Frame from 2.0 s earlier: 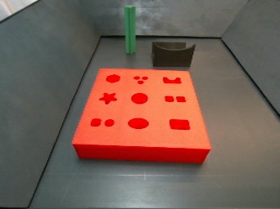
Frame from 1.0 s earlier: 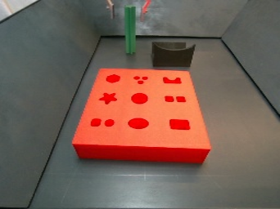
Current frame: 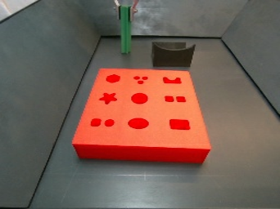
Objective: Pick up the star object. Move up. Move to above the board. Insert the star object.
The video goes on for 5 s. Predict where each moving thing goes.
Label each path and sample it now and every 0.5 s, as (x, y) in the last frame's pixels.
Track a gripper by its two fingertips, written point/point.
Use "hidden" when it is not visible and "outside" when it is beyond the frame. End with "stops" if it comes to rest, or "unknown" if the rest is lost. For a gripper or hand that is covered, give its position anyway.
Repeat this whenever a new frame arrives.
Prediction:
green star peg: (126, 30) (127, 28) (127, 25) (126, 15) (131, 5) hidden hidden (124, 1) (124, 7) (128, 12) (120, 19)
gripper: (132, 21)/(121, 20) (133, 19)/(122, 18) (134, 18)/(123, 17) (133, 1)/(121, 0) outside outside outside outside outside outside outside

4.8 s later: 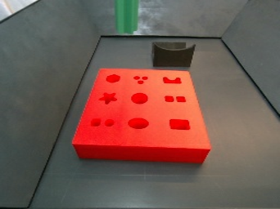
green star peg: (126, 14) (109, 27) (104, 43) (101, 57) (101, 61) (101, 62) (101, 63) (101, 63) stops
gripper: outside outside (111, 33)/(91, 29) (111, 47)/(93, 41) (112, 51)/(95, 45) (112, 52)/(95, 47) (111, 54)/(95, 48) (111, 55)/(95, 49) (110, 55)/(94, 49) (110, 55)/(95, 49) (110, 58)/(95, 51)

